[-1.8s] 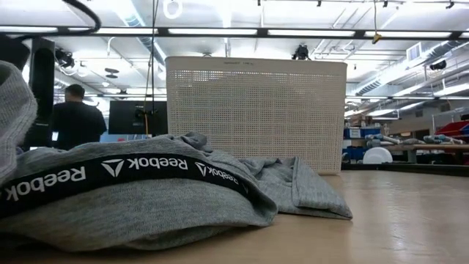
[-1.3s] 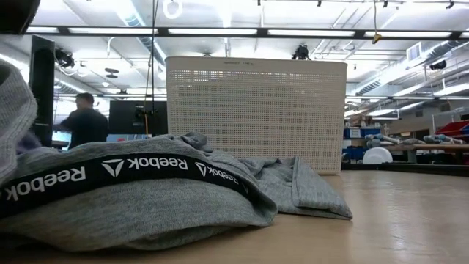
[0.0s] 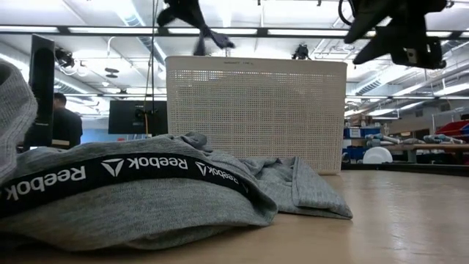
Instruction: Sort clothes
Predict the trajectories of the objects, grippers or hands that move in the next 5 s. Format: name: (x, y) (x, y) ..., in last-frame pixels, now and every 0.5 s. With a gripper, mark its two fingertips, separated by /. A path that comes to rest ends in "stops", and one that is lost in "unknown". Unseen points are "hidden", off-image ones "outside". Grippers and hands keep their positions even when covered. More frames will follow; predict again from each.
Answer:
grey Reebok garment: (150, 192) (150, 192) (150, 192) (147, 192) (168, 168) (219, 116) (253, 93) (271, 97) (281, 101) (278, 105) (278, 105)
light grey sock: (9, 121) (9, 121) (9, 121) (8, 121) (15, 137) (29, 168) (35, 180) stops
left gripper: (234, 47)/(199, 57) outside outside outside (119, 26)/(115, 43) (118, 33)/(114, 49) (123, 37)/(120, 52) (124, 42)/(120, 55) (126, 44)/(121, 55) (130, 38)/(124, 50) (131, 32)/(127, 45)
right gripper: (344, 43)/(353, 63) (309, 55)/(316, 73) (270, 74)/(275, 89) (216, 121)/(223, 131) (193, 96)/(201, 100) (208, 15)/(215, 18) outside outside (245, 36)/(252, 38) (238, 81)/(249, 85) (238, 73)/(256, 79)

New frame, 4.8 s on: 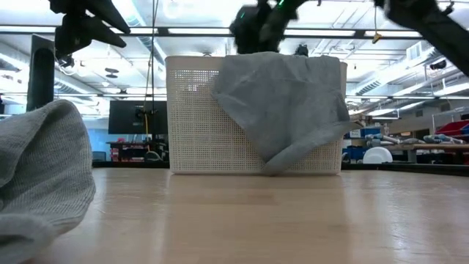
grey Reebok garment: (278, 105) (278, 105) (278, 105) (278, 105) (277, 88) (272, 62) (262, 75) (267, 95) hidden (280, 84) (294, 61)
light grey sock: (35, 180) (35, 180) (35, 180) (35, 180) (35, 180) (35, 181) (35, 183) (37, 190) (41, 208) (42, 213) (42, 213)
left gripper: (130, 32)/(126, 46) (132, 30)/(128, 44) (135, 27)/(130, 41) (135, 20)/(131, 36) (134, 15)/(130, 33) (136, 15)/(132, 32) (137, 14)/(133, 31) (136, 15)/(133, 32) (137, 14)/(133, 28) (128, 13)/(126, 20) (87, 48)/(83, 72)
right gripper: (238, 73)/(256, 79) outside outside (319, 111)/(341, 121) (285, 95)/(300, 101) (265, 20)/(274, 24) (242, 35)/(250, 38) (238, 91)/(246, 94) (257, 83)/(270, 88) (259, 34)/(278, 42) outside

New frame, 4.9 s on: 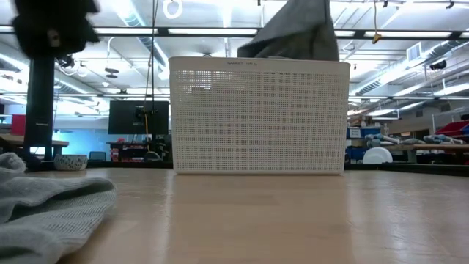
grey Reebok garment: (293, 55) (297, 87) (295, 97) (292, 107) (292, 110) (292, 110) (292, 110) (292, 110) (282, 82) (277, 65) hidden
light grey sock: (42, 213) (40, 214) (63, 157) (86, 100) (151, 52) (203, 28) hidden hidden hidden hidden hidden
left gripper: (99, 10)/(99, 40) (38, 199)/(20, 199) (65, 128)/(50, 128) (92, 56)/(80, 57) outside outside (199, 1)/(157, 5) outside outside (130, 67)/(128, 79) (133, 67)/(132, 74)
right gripper: outside outside outside (368, 38)/(384, 54) (360, 81)/(378, 101) (348, 107)/(368, 127) (336, 111)/(355, 130) (295, 111)/(311, 122) (277, 63)/(287, 69) (262, 43)/(269, 47) (253, 66)/(261, 70)

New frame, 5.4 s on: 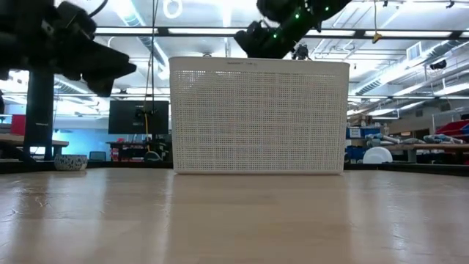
left gripper: (136, 66)/(135, 70) (133, 68)/(132, 73) (130, 66)/(129, 71) (126, 61)/(126, 66) (123, 57)/(122, 61) (122, 53)/(121, 58) (122, 52)/(121, 57) stops
right gripper: (245, 84)/(255, 88) (248, 87)/(261, 91) (272, 75)/(284, 79) (309, 54)/(317, 58) (347, 33)/(351, 36) (374, 28)/(368, 39) (393, 33)/(375, 58) (396, 43)/(379, 62) (387, 43)/(374, 60) (378, 47)/(367, 64) (371, 60)/(367, 75)

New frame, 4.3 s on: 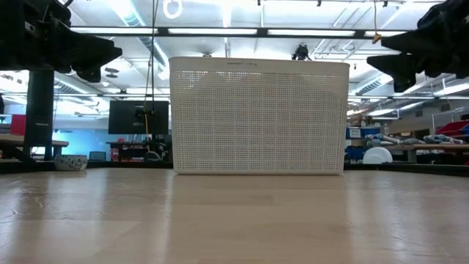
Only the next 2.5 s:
right gripper: (381, 42)/(366, 60) (374, 55)/(367, 71) (367, 68)/(367, 81) (361, 81)/(368, 92) stops

